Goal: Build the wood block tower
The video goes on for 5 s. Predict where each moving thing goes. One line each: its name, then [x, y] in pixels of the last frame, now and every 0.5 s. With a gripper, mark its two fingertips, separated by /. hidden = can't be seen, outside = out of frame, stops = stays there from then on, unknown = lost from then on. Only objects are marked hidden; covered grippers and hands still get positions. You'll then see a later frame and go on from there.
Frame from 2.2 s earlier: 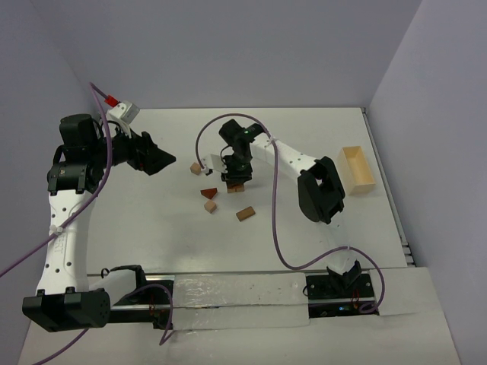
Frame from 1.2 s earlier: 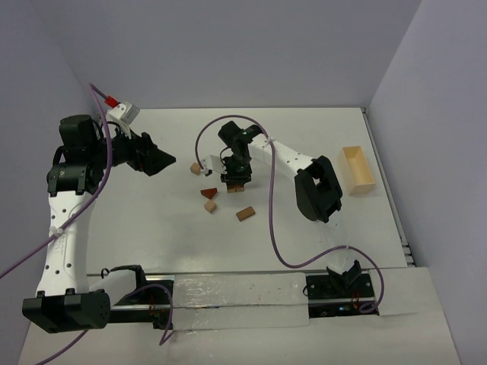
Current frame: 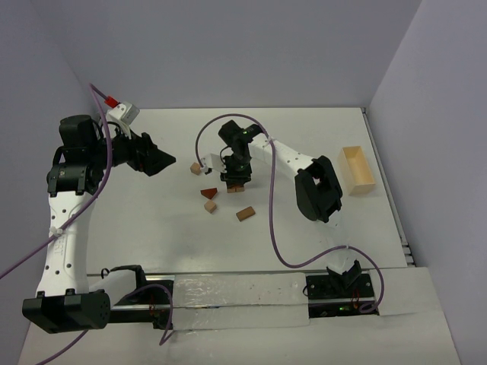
robot's left gripper: [158, 146]/[175, 157] [158, 146]/[175, 157] [158, 146]/[175, 157] [158, 146]/[175, 157] [158, 146]/[175, 157] [157, 147]/[175, 159] [164, 164]/[180, 174] [174, 161]/[178, 174] [182, 153]/[181, 169] [196, 156]/[192, 171] [198, 163]/[195, 173]
robot's right gripper: [241, 184]/[239, 177] [241, 184]/[240, 177] [241, 186]/[240, 176] [241, 185]/[240, 177] [242, 192]/[239, 171] [236, 183]/[234, 160] [254, 161]/[260, 133] [269, 178]/[280, 156] [270, 177]/[281, 156] [270, 182]/[281, 162] [270, 184]/[281, 164]

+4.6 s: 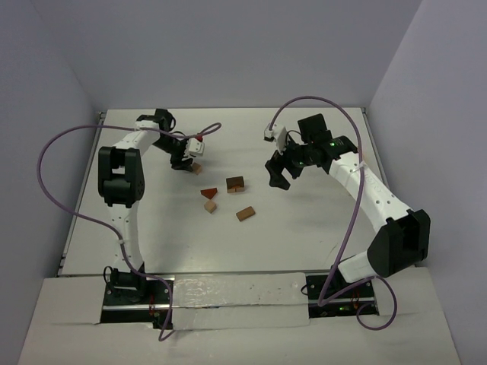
light wooden cube: [196, 168] [205, 165] [213, 163] [221, 161] [229, 168] [237, 176] stops
robot's left gripper: [196, 157]/[193, 171] [198, 165]/[195, 173] [198, 163]/[198, 170] [220, 156]/[221, 164] [235, 163]/[236, 171] [237, 171]/[238, 179] [237, 173]/[238, 180] [237, 169]/[238, 177] [235, 170]/[237, 177] stops
robot's right gripper: [270, 183]/[281, 163] [270, 184]/[281, 164] [271, 185]/[281, 165] [280, 186]/[292, 167] [290, 185]/[305, 169] stops

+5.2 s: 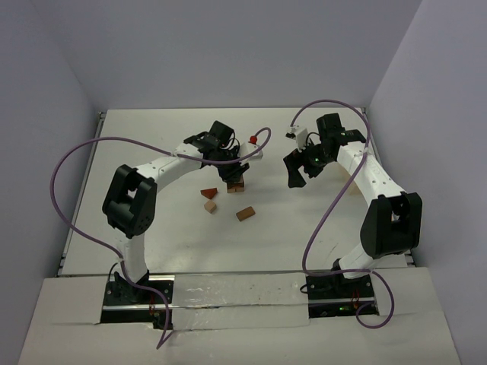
light wooden cube: [210, 206] [210, 206] [210, 206] [210, 206] [210, 206] [211, 208] [210, 206] [216, 188] [222, 180] [227, 179] [229, 178]
robot's left gripper: [237, 173]/[239, 181] [236, 168]/[241, 187] [222, 150]/[225, 170] [205, 195]/[201, 209] [212, 201]/[205, 214] [216, 200]/[209, 214] [213, 203]/[210, 210] [219, 184]/[218, 192] [225, 172]/[226, 179] [228, 175]/[229, 182] [230, 173]/[232, 180]

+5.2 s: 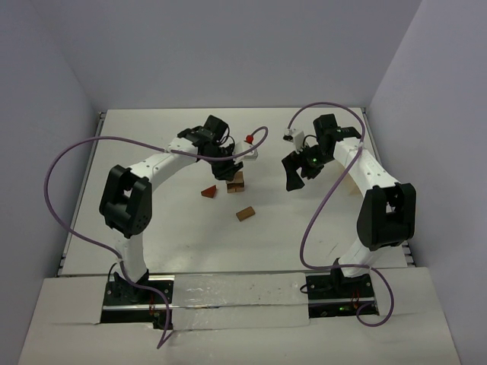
robot's left gripper: [231, 173]/[232, 180] [232, 173]/[234, 180] [232, 174]/[234, 180] [231, 167]/[234, 186] [220, 144]/[228, 169] [222, 179]/[235, 200] [236, 202]/[243, 214] [241, 202]/[249, 217] [247, 206]/[253, 219] [246, 212]/[249, 219] [235, 183]/[237, 191]

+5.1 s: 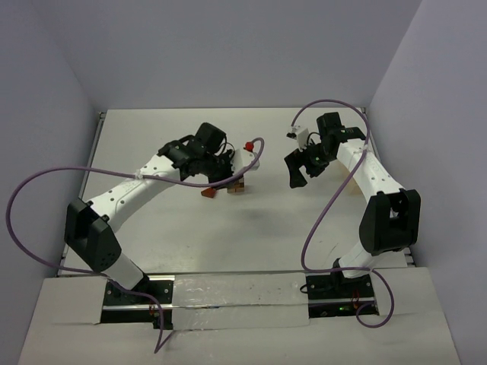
robot's left gripper: [231, 178]/[232, 186] [230, 170]/[231, 177] [233, 170]/[233, 177] [235, 169]/[236, 177] [236, 165]/[237, 175] [236, 165]/[237, 179] [235, 166]/[236, 180] [235, 170]/[236, 178] stops

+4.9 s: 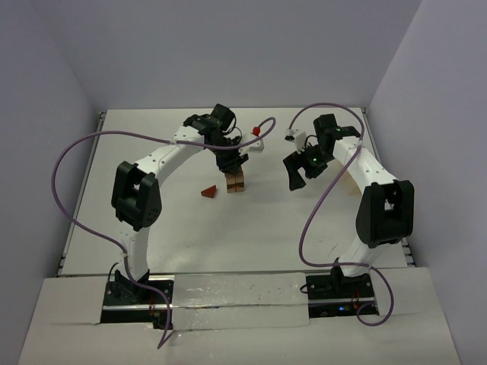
robot's left gripper: [236, 168]/[236, 174] [236, 170]/[236, 176] [235, 169]/[236, 176] [235, 169]/[236, 176] [236, 169]/[237, 175] [237, 169]/[237, 175] [237, 169]/[238, 176] [237, 170]/[238, 176] [237, 168]/[238, 178] [236, 164]/[239, 184] [201, 146]/[208, 168]

